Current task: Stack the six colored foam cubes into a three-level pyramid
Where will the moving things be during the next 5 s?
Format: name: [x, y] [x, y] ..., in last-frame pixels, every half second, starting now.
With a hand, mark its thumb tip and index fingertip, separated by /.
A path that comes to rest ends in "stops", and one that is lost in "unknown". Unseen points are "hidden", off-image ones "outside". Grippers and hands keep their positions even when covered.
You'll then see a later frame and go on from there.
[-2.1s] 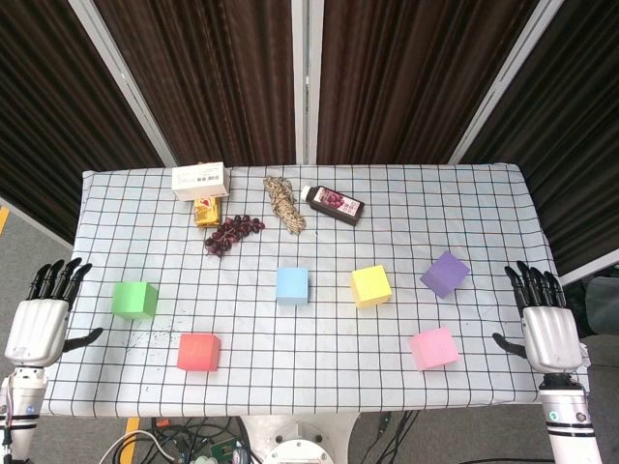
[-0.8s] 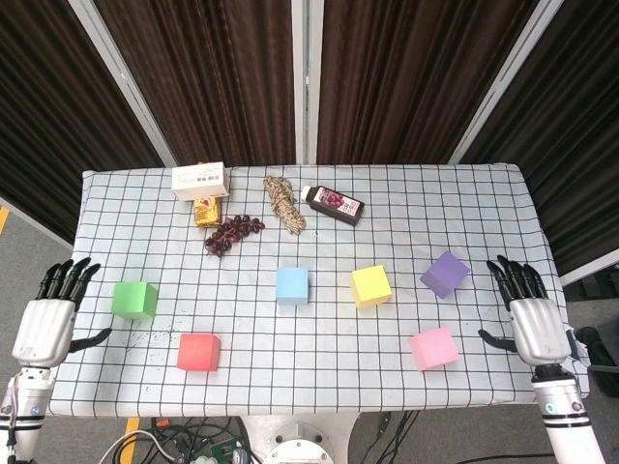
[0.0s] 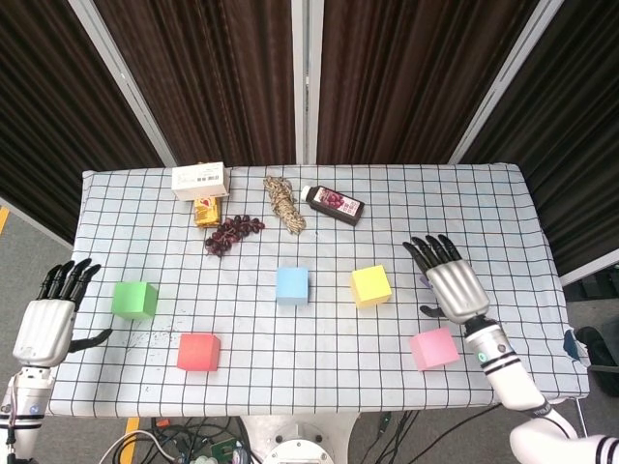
yellow foam cube: [370, 286] [370, 286] [370, 287] [359, 284] [339, 287] [331, 285] [328, 285] stops
left robot hand: [111, 331]/[100, 266] [112, 331]/[102, 266] [109, 329]/[99, 264] [108, 332]/[98, 267] [105, 332]/[92, 268] [101, 332]/[88, 268] [100, 333]/[86, 269] stops
right robot hand: [421, 307]/[403, 243] [394, 304]/[369, 245] [381, 305]/[356, 249] [368, 300]/[349, 239] [347, 303]/[332, 242] [337, 303]/[323, 241] [335, 302]/[319, 241] [332, 303]/[316, 242] stops

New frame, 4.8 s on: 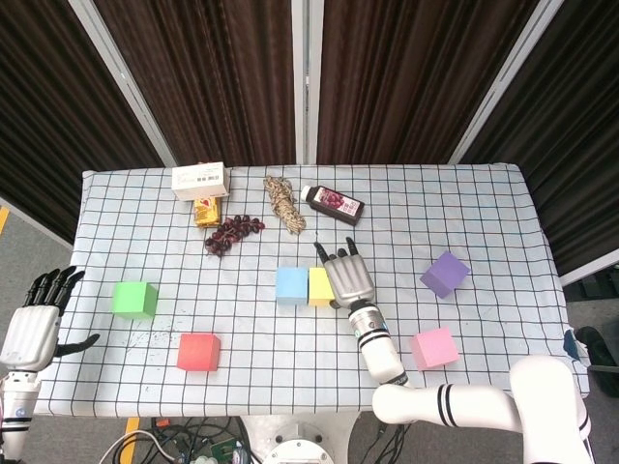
green foam cube: [134, 300] [134, 300] [134, 300] [134, 300] [134, 300] [135, 299] [152, 295] [195, 286] [227, 283] [247, 283] [255, 284]
left robot hand: [99, 335]/[84, 272] [99, 335]/[84, 272] [110, 331]/[97, 267] [140, 325]/[134, 262] [143, 321]/[143, 261] [133, 319]/[137, 261] [151, 311]/[155, 255] [193, 303]/[198, 249] [225, 299]/[233, 246] [245, 299]/[254, 244] [254, 299]/[264, 245]
right robot hand: [330, 304]/[314, 243] [328, 303]/[313, 242] [335, 293]/[324, 229] [370, 287]/[373, 215] [401, 290]/[415, 218] [415, 295]/[432, 228] [424, 297]/[444, 234] [437, 302]/[462, 239] [445, 303]/[472, 242] [449, 302]/[477, 242] [451, 302]/[478, 243]

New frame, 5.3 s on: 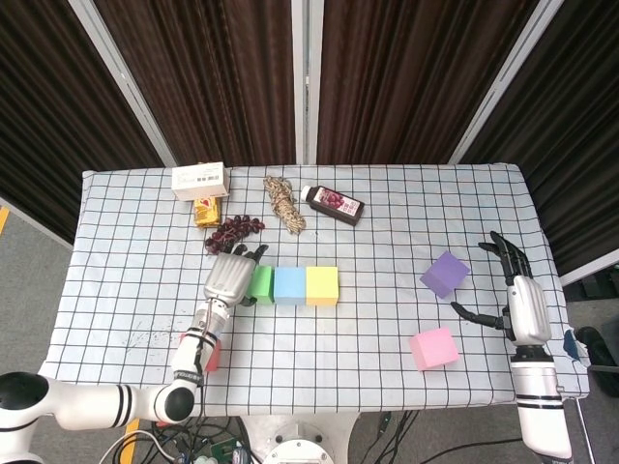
left robot hand: [256, 300]/[267, 246] [257, 299]/[268, 246] [257, 299]/[268, 246] [258, 301]/[268, 247] [260, 301]/[269, 247] [261, 301]/[271, 248] [262, 301]/[273, 249] [261, 302]/[274, 251] [252, 302]/[265, 251] [228, 296]/[241, 242] [229, 292]/[240, 236]

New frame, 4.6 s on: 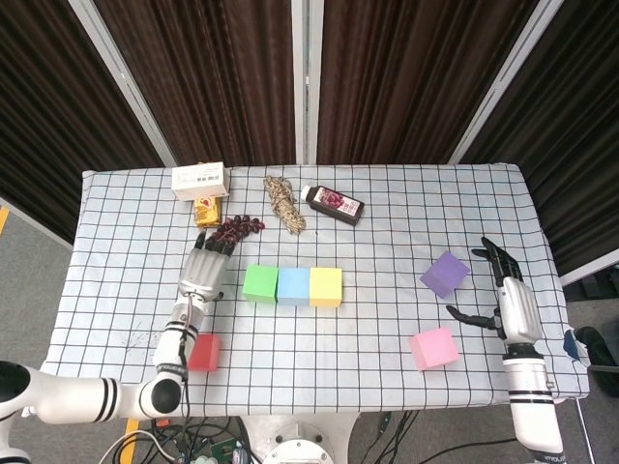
left robot hand: [222, 294]/[235, 240] [230, 292]/[241, 235] [238, 294]/[248, 237] [246, 296]/[255, 239] [246, 296]/[254, 240] [214, 280]/[218, 221] [165, 284]/[160, 219] [137, 331]/[140, 264] [118, 370]/[134, 302] [109, 378]/[123, 311] [108, 377]/[120, 310]
right robot hand: [447, 306]/[472, 250] [445, 307]/[470, 251] [447, 307]/[472, 252] [448, 306]/[473, 252] [449, 306]/[474, 252] [448, 304]/[473, 248] [451, 305]/[470, 244] [457, 335]/[452, 266] [461, 365]/[442, 296] [452, 367]/[430, 302] [445, 364]/[423, 303]

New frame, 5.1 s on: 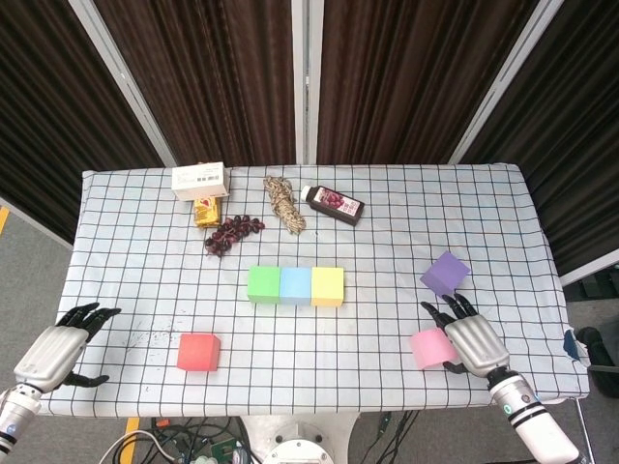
pink foam cube: [433, 348] [427, 333] [404, 276] [368, 274] [368, 271] [371, 268] [366, 269] [344, 277] [326, 275] [318, 276] [312, 276]
red foam cube: [198, 352] [198, 352] [198, 352] [198, 352] [198, 352] [197, 351] [193, 347] [172, 338] [161, 335] stops
left robot hand: [108, 377]/[120, 310] [105, 376]/[117, 308] [126, 378]/[139, 312] [160, 383]/[178, 320] [177, 377]/[194, 317] [182, 370]/[194, 314] [178, 367]/[186, 310] [158, 359]/[161, 302] [147, 358]/[148, 300] stops
right robot hand: [444, 363]/[422, 303] [437, 349]/[419, 284] [415, 297]/[406, 222] [376, 293]/[363, 222] [375, 290]/[363, 219] [378, 287]/[367, 215] [374, 287]/[362, 217] [351, 294]/[335, 225] [331, 292]/[316, 224] [321, 292]/[310, 224] [315, 291]/[306, 225]

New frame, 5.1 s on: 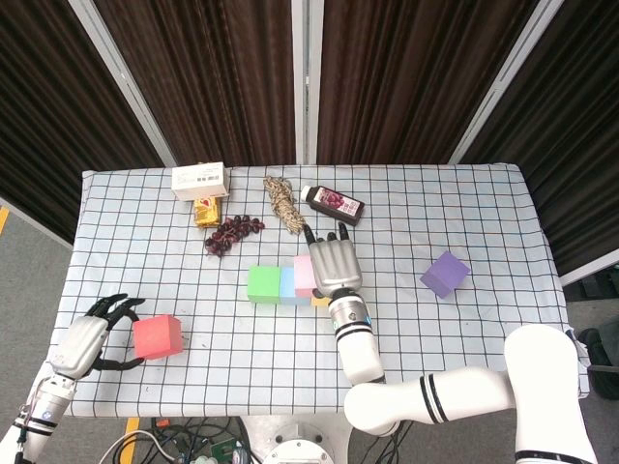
red foam cube: [158, 336] [156, 338] [155, 338] [154, 338] [153, 338] [153, 339] [152, 335] [168, 309] [222, 296] [251, 279] [263, 277]
left robot hand: [143, 359]/[145, 300] [141, 361]/[142, 302] [140, 361]/[141, 302] [139, 361]/[140, 302] [138, 361]/[139, 302] [138, 361]/[139, 302] [137, 358]/[137, 299] [153, 332]/[157, 270] [205, 313]/[217, 254] [236, 297]/[249, 239] [248, 293]/[260, 238]
right robot hand: [314, 291]/[305, 225] [309, 294]/[299, 227] [309, 291]/[300, 225] [308, 291]/[301, 225] [307, 292]/[301, 226] [307, 292]/[302, 227] [307, 295]/[300, 228] [323, 285]/[310, 202] [388, 277]/[406, 195] [406, 283]/[426, 202] [411, 283]/[430, 202]

